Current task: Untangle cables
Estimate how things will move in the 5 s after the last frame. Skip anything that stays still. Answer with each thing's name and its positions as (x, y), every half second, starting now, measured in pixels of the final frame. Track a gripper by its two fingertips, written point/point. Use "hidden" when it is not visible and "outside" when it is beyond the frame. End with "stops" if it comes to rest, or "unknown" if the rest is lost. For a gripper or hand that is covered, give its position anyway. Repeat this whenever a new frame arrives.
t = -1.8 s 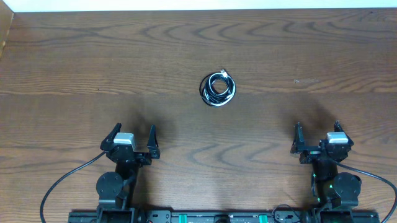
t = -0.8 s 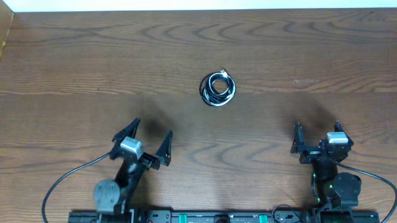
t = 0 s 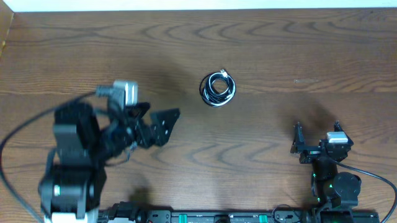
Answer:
long black cable: (216, 89) (216, 89) (216, 89) (216, 89) (216, 89) (217, 87) (217, 78) (218, 69) (213, 83) (233, 74) (244, 59)
short black cable: (218, 90) (218, 90) (218, 90) (218, 90) (218, 90) (218, 89) (217, 82) (216, 76) (213, 93) (219, 96) (229, 97)
white cable: (220, 89) (220, 89) (220, 89) (220, 89) (220, 89) (220, 87) (220, 79) (220, 72) (215, 88) (233, 83) (242, 71)
robot's left gripper: (149, 103)/(177, 108) (162, 99)/(194, 95) (197, 92)/(212, 86) (208, 92)/(224, 85) (206, 88)/(218, 83) (209, 86)/(212, 85) (213, 69)/(214, 68) (215, 56)/(216, 56) (224, 59)/(225, 59) (237, 48)/(238, 47) (228, 64)/(229, 63)

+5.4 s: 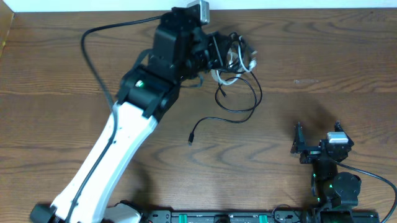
long black cable: (236, 55) (235, 58) (235, 62) (234, 66) (237, 76) (202, 73) (216, 108) (212, 77) (206, 101) (203, 101) (201, 100)
white cable: (233, 67) (231, 73) (229, 80) (226, 86) (229, 92) (211, 96) (226, 99) (221, 99) (221, 105) stops
robot's left gripper: (226, 41)/(227, 41) (215, 67)/(217, 67) (212, 75)/(214, 75) (213, 55)/(214, 54) (221, 60)/(222, 60) (237, 46)/(238, 46) (217, 68)/(219, 68) (231, 67)/(232, 67) (218, 62)/(219, 62) (211, 70)/(221, 69) (184, 85)/(208, 84)

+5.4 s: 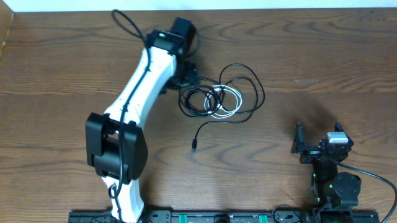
long black cable: (200, 99) (200, 99) (200, 99) (179, 82) (200, 98) (205, 96) (206, 87) (209, 96) (195, 97) (193, 104) (192, 111)
white cable: (223, 102) (223, 102) (223, 102) (218, 97) (216, 98) (217, 98) (218, 98) (217, 100) stops
robot's left gripper: (165, 90)/(189, 83) (172, 99)/(188, 93) (182, 96)/(183, 96) (172, 39)/(173, 38) (192, 34)/(193, 33) (199, 32)/(200, 31) (199, 39)/(200, 39) (214, 17)/(215, 17) (151, 38)/(153, 37) (143, 48)/(144, 47) (162, 51)/(164, 51)
robot's right gripper: (298, 124)/(333, 123) (298, 124)/(333, 123) (298, 124)/(333, 123) (298, 124)/(333, 123) (298, 124)/(333, 123) (298, 124)/(333, 123) (298, 124)/(333, 123) (298, 124)/(333, 123) (298, 124)/(333, 123) (299, 123)/(335, 121) (283, 133)/(315, 113)

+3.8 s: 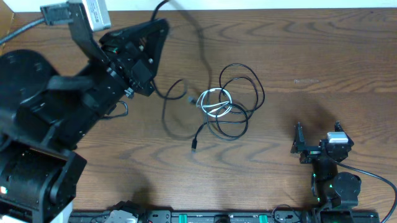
long black cable: (196, 94) (194, 101) (192, 109) (199, 113) (199, 114) (200, 114) (200, 106) (207, 95) (217, 86) (218, 73) (216, 59)
white cable: (215, 102) (215, 102) (215, 102) (215, 102) (215, 102) (215, 102) (214, 103) (217, 103) (223, 106) (228, 111) (232, 108)
robot's left gripper: (162, 19)/(163, 19) (145, 41)/(147, 40) (148, 51)/(149, 50) (182, 53)/(183, 54) (187, 57)/(188, 57) (187, 54)/(188, 54) (187, 54)/(188, 54) (173, 58)/(174, 58) (173, 58)/(175, 58) (130, 63)/(131, 62) (110, 56)/(112, 55)
robot's right gripper: (298, 124)/(333, 123) (298, 124)/(333, 123) (282, 131)/(314, 114) (281, 105)/(310, 81) (227, 93)/(240, 68) (198, 65)/(217, 44) (202, 46)/(203, 45) outside outside outside outside

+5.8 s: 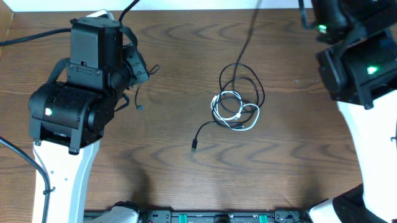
long black cable: (202, 62) (220, 63) (188, 77) (162, 89) (158, 92) stops
robot's left gripper: (124, 56)/(125, 55) (124, 57)/(126, 56) (79, 58)/(80, 57) (43, 97)/(66, 69) (114, 80)/(139, 63) (168, 99)/(195, 91) (184, 106)/(202, 101) (187, 107)/(204, 102) (188, 105)/(202, 101) (194, 101)/(195, 101) (191, 58)/(192, 57)
robot's right gripper: outside outside outside (170, 24)/(199, 0) (240, 27)/(277, 11) (248, 59)/(283, 50) (269, 56)/(305, 56) (270, 56)/(307, 55) (270, 56)/(307, 55) (270, 56)/(307, 55) (273, 54)/(311, 54)

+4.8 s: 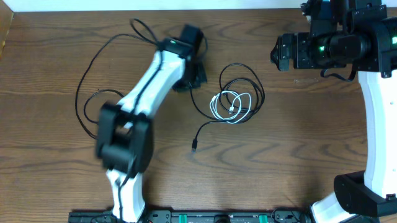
robot's left gripper: (193, 85)/(194, 85) (174, 64)/(196, 56) (186, 96)/(205, 86) (186, 105)/(202, 94) (188, 110)/(198, 102) (195, 112)/(201, 108) (196, 111)/(196, 111) (195, 77)/(196, 76) (148, 95)/(160, 83) (121, 113)/(132, 95) (121, 114)/(132, 96)
robot's right gripper: (272, 56)/(310, 55) (273, 54)/(311, 55) (273, 55)/(311, 56) (273, 54)/(310, 55) (273, 53)/(310, 54) (273, 52)/(310, 53) (273, 52)/(311, 53) (271, 55)/(308, 56) (236, 89)/(265, 82) (221, 130)/(231, 112) (221, 129)/(228, 111)

